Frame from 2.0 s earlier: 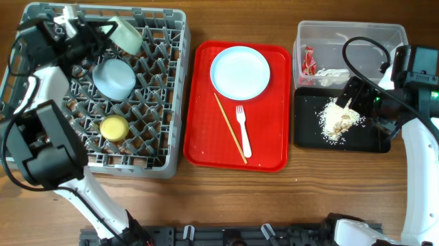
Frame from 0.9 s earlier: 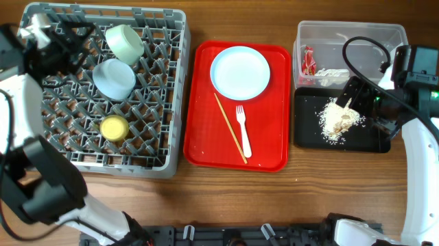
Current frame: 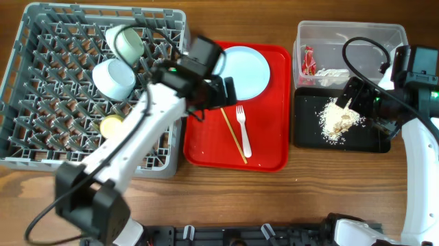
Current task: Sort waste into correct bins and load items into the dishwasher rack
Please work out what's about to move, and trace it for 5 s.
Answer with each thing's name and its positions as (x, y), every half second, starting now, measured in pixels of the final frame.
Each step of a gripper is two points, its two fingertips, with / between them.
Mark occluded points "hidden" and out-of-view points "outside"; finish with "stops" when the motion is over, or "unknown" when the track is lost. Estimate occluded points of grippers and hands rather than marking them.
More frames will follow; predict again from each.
wooden chopstick: (230, 128) (230, 128) (230, 128) (230, 128) (228, 127) (226, 127) (213, 107) (175, 74) (167, 85) (171, 94) (171, 94)
robot's left gripper: (198, 105)/(232, 98) (204, 125)/(233, 115) (216, 132)/(234, 127) (224, 132)/(234, 130) (225, 132)/(235, 130) (228, 130)/(228, 130) (213, 110)/(213, 110) (175, 79)/(175, 79) (162, 84)/(168, 84) (171, 85)/(182, 86) (226, 107)/(242, 106)

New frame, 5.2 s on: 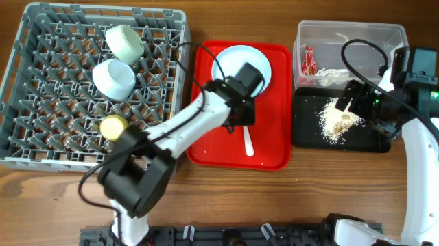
white plastic fork: (246, 130) (244, 130) (242, 130) (241, 129) (240, 128) (189, 86) (162, 84) (172, 91) stops
robot's left gripper: (234, 119)/(249, 119) (238, 126)/(247, 126) (239, 127)/(242, 127) (240, 127)/(242, 127) (240, 123)/(241, 123) (187, 80)/(187, 79) (161, 79)/(161, 79) (154, 78)/(171, 77) (215, 64)/(232, 70) (245, 92)/(261, 106) (243, 102)/(247, 106)

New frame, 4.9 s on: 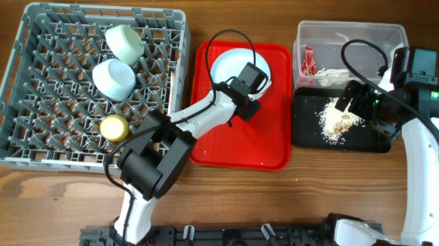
light blue plate: (241, 74) (223, 81) (224, 79) (212, 55) (187, 42) (176, 50) (175, 54) stops
robot's left gripper: (241, 98)/(251, 107) (242, 104)/(242, 104) (244, 100)/(244, 100) (246, 70)/(246, 70) (202, 40)/(202, 40) (182, 36)/(182, 36) (152, 44)/(165, 35) (140, 59)/(159, 50) (148, 96)/(183, 90) (138, 110)/(175, 103) (131, 132)/(169, 131)
robot's right gripper: (338, 102)/(373, 120) (338, 102)/(373, 120) (338, 102)/(373, 120) (338, 102)/(373, 120) (338, 102)/(373, 120) (338, 102)/(373, 120) (338, 102)/(373, 121) (325, 77)/(357, 88) (305, 82)/(338, 85) (314, 96)/(351, 100) (320, 119)/(359, 120)

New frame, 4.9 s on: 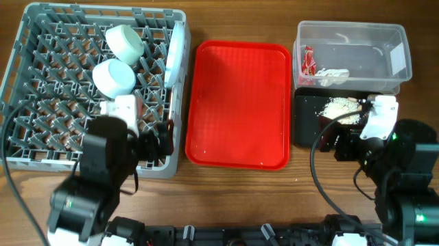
robot's left gripper: (133, 124)/(171, 122) (130, 145)/(167, 143) (130, 145)/(167, 144) (130, 145)/(167, 144) (129, 146)/(167, 144) (129, 146)/(167, 144) (129, 146)/(167, 144) (125, 145)/(163, 143) (108, 136)/(143, 129) (108, 126)/(143, 124) (113, 131)/(148, 129)
robot's right gripper: (320, 118)/(359, 119) (319, 118)/(357, 119) (319, 120)/(358, 122) (324, 129)/(367, 125) (317, 121)/(359, 115) (310, 127)/(347, 123) stops

